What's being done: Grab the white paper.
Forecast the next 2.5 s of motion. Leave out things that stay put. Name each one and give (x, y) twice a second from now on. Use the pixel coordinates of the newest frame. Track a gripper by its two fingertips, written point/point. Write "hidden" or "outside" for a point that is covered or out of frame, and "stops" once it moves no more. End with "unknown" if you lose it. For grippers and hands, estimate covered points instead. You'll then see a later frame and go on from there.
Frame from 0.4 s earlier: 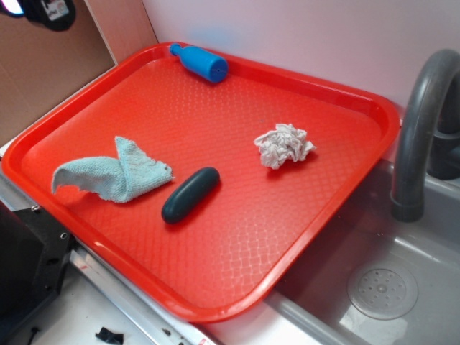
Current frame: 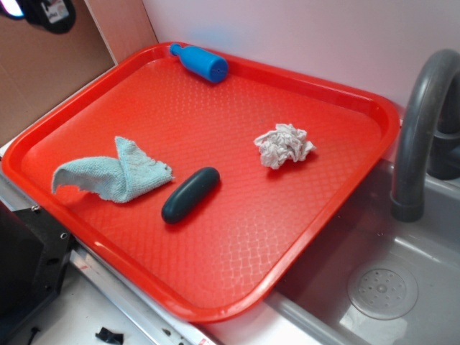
crumpled white paper: (284, 145) (284, 145) (284, 145) (287, 147) (298, 149) (272, 152)
robot's right gripper: (32, 13)/(67, 22) (73, 47)/(125, 41) (189, 95)/(251, 76) (263, 134)/(324, 122) (281, 154)/(334, 149) (266, 134)/(294, 134)

